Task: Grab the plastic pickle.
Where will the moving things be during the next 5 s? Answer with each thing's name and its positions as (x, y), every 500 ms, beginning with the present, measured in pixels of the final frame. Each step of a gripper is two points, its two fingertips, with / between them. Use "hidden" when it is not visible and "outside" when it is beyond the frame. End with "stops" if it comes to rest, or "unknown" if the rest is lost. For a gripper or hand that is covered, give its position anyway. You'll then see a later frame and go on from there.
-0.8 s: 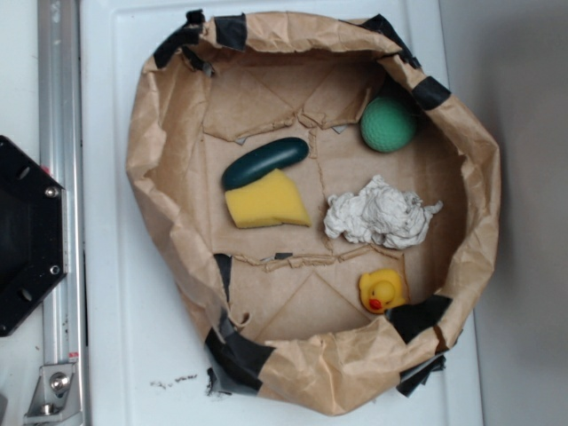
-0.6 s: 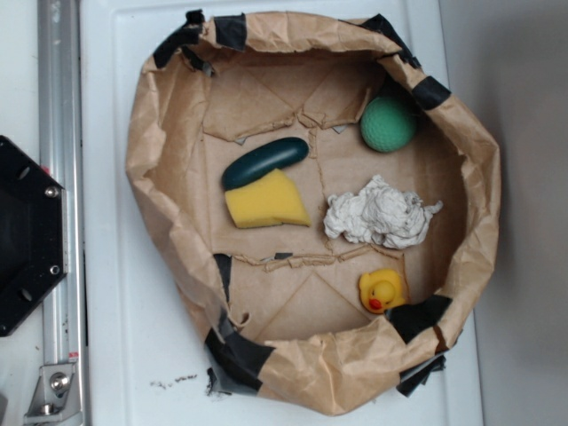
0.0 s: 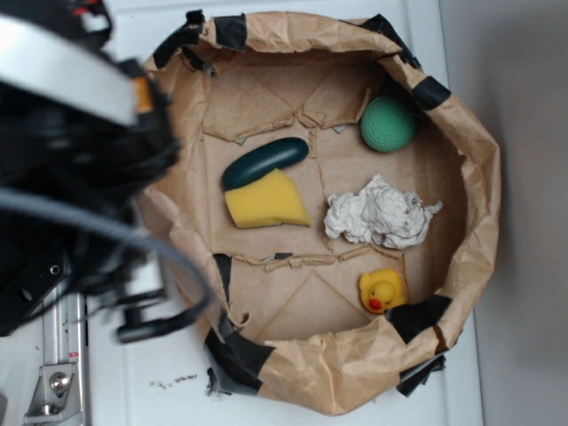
dark green plastic pickle: (264, 162) (264, 162) (260, 161) (256, 160) (241, 175) (227, 190) (228, 193) (229, 195) (229, 195) (226, 194) (214, 183)
yellow sponge: (265, 201) (265, 201) (265, 201) (265, 201) (255, 214) (243, 229) (236, 236) (234, 235) (233, 235) (230, 234) (228, 229)
black robot gripper: (133, 271)/(102, 164) (268, 223)/(235, 143) (284, 194)/(246, 124) (300, 166)/(258, 105) (288, 181)/(244, 120) (271, 204)/(227, 140) (263, 216)/(217, 154) (263, 219)/(218, 158) (262, 219)/(221, 163) (253, 214)/(228, 174) (242, 206)/(221, 164)

